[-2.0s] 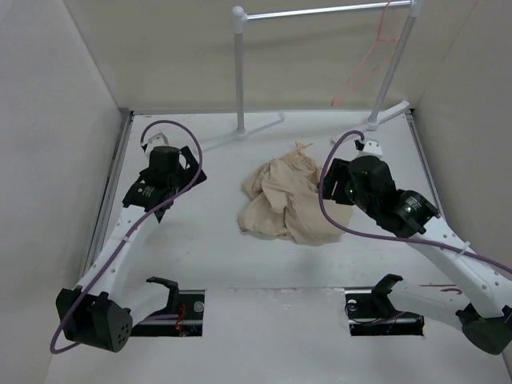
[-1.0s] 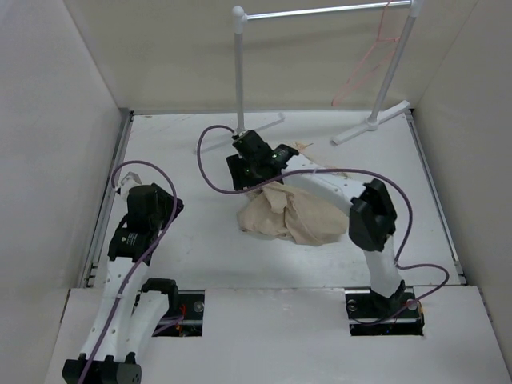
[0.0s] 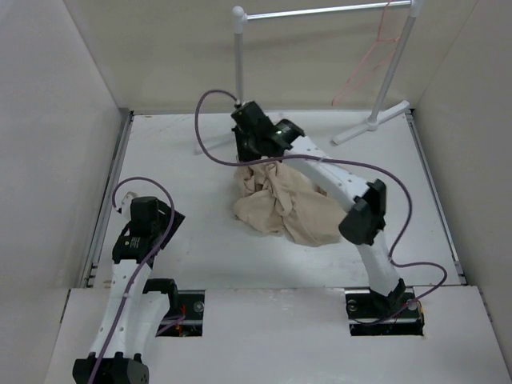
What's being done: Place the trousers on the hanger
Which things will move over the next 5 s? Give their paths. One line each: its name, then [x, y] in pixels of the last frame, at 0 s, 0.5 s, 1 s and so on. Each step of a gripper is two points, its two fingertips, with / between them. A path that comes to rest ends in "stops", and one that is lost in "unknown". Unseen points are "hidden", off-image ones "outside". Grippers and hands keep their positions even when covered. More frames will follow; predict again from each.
beige trousers: [290, 200] [294, 132] [276, 239] [280, 239] [280, 238] [280, 238] [280, 238] [282, 238] [279, 225] stops
robot's left gripper: [170, 231]/[181, 216] [151, 201]/[162, 182] [164, 220]/[180, 204] [168, 215]/[184, 201] [168, 180]/[170, 179] [151, 179]/[167, 163] [165, 178]/[182, 165] [175, 175]/[177, 174] [134, 142]/[137, 139] [146, 188]/[165, 178] [129, 207]/[137, 194]
robot's right gripper: [242, 156]/[242, 156] [391, 93]/[391, 93] [365, 193]/[365, 193] [380, 197]/[384, 204] [380, 210]/[380, 210] [387, 192]/[399, 208] [364, 182]/[376, 193] [371, 180]/[371, 180] [395, 157]/[395, 157] [395, 161]/[395, 161] [398, 151]/[398, 151]

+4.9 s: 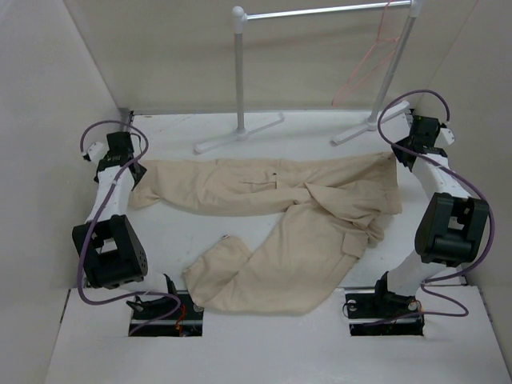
beige trousers: [277, 225] [278, 224] [280, 222] [279, 222] [279, 222] [280, 222] [280, 222] [280, 221] [277, 219] [275, 208] [277, 193]
robot's left gripper: [124, 193]/[135, 180] [141, 210]/[144, 203] [112, 160]/[114, 155] [122, 213]/[127, 196] [144, 194]/[147, 190] [139, 154]/[145, 143] [198, 211]/[212, 205] [222, 237]/[228, 237] [213, 218]/[220, 216] [222, 240]/[228, 240] [207, 188]/[224, 184]
robot's right gripper: [398, 151]/[398, 151] [397, 151]/[397, 151] [407, 152]/[407, 152] [414, 154]/[414, 154] [410, 157]/[410, 157] [413, 135]/[417, 146] [368, 143]/[368, 143] [324, 210]/[339, 217] [316, 223]/[318, 224] [321, 191]/[321, 191] [325, 169]/[333, 176]

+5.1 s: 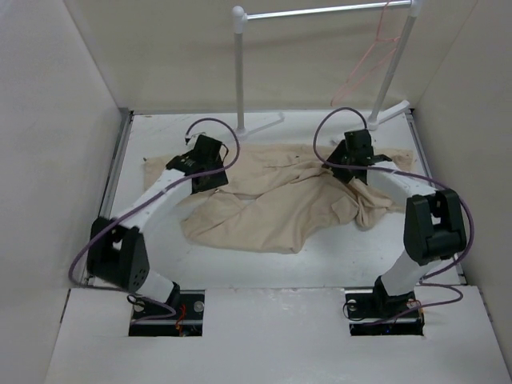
beige trousers: [278, 190] [278, 190] [279, 196] [272, 204] [270, 206] [270, 206] [265, 201] stops
robot's left gripper: [202, 188]/[220, 183] [183, 241]/[196, 231] [179, 231]/[180, 229] [166, 188]/[169, 184] [150, 228]/[164, 214] [163, 241]/[165, 237] [143, 183]/[147, 178] [154, 228]/[163, 216] [166, 249]/[167, 248] [160, 237]/[167, 228] [178, 237]/[186, 230]
robot's right gripper: [324, 166]/[334, 174] [307, 194]/[317, 199] [305, 208]/[317, 213] [305, 200]/[318, 205] [311, 202]/[317, 203] [301, 215]/[308, 216] [309, 206]/[324, 212] [356, 199]/[357, 200] [382, 215]/[388, 226] [393, 221]/[397, 233] [396, 211]/[400, 223]

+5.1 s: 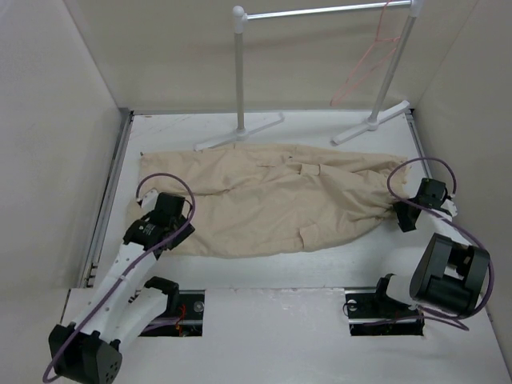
beige trousers: [265, 200] [266, 202] [268, 208] [268, 211] [268, 211] [268, 211] [268, 211] [268, 212] [268, 212] [268, 212] [262, 207]
robot's left gripper: [180, 237]/[188, 230] [196, 237]/[205, 232] [180, 242]/[186, 236] [247, 220]/[255, 219] [262, 221]/[269, 221] [256, 234]/[263, 233] [240, 240]/[248, 239] [214, 247]/[220, 245] [207, 253]/[215, 251] [240, 243]/[252, 242] [218, 251]/[228, 248]
robot's right gripper: [396, 211]/[400, 222] [415, 214]/[415, 214] [419, 236]/[419, 237] [417, 241]/[417, 241] [400, 200]/[415, 220] [411, 188]/[413, 191] [411, 189]/[421, 204] [416, 180]/[416, 180] [410, 154]/[413, 159] [411, 175]/[419, 186] [405, 159]/[405, 159]

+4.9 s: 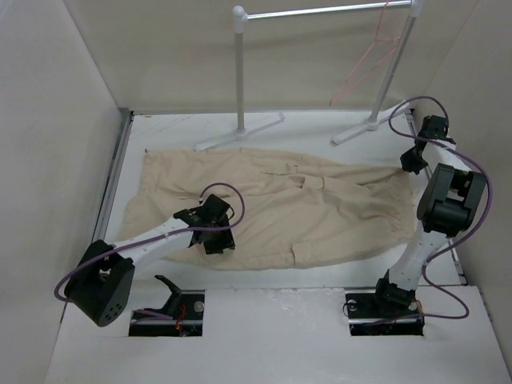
beige trousers: [263, 208] [256, 204] stops
robot's left gripper: [223, 250]/[233, 247] [219, 234]/[234, 228] [219, 173]/[231, 165] [200, 170]/[209, 161] [189, 166]/[198, 154] [216, 162]/[223, 156] [292, 202]/[301, 201] [330, 211]/[346, 214] [330, 225]/[341, 229] [344, 245]/[346, 246] [337, 242]/[352, 246]
robot's right gripper: [406, 169]/[406, 169] [394, 143]/[404, 156] [385, 196]/[393, 209] [386, 222]/[386, 222] [396, 230]/[396, 230] [396, 231]/[396, 231] [386, 151]/[398, 166] [393, 159]/[399, 168] [371, 154]/[378, 163] [373, 151]/[373, 151] [371, 146]/[378, 156]

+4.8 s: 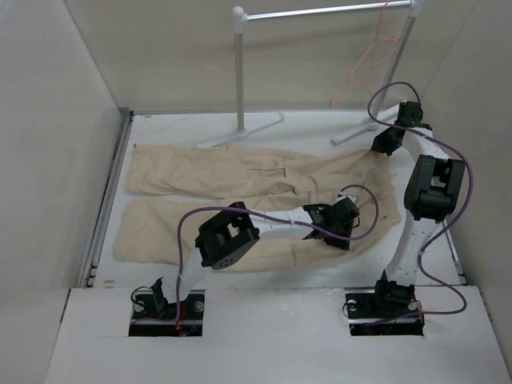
beige trousers: [254, 207] [254, 207] [254, 207] [254, 207] [254, 207] [254, 207] [257, 206] [258, 201] [260, 193] [261, 188] [261, 186]
robot's left gripper: [345, 248]/[349, 249] [304, 209]/[320, 209] [157, 220]/[161, 212] [127, 267]/[130, 251] [134, 268]/[136, 254] [136, 238]/[137, 235] [143, 228]/[144, 226] [144, 231]/[145, 229] [127, 200]/[128, 198] [123, 146]/[124, 144] [148, 205]/[155, 194]
robot's right gripper: [374, 148]/[374, 148] [381, 137]/[389, 151] [337, 201]/[339, 202] [319, 230]/[327, 233] [319, 230]/[328, 234] [368, 229]/[378, 240] [392, 230]/[397, 239] [385, 224]/[389, 231] [396, 205]/[396, 205] [399, 143]/[399, 143] [384, 169]/[384, 169]

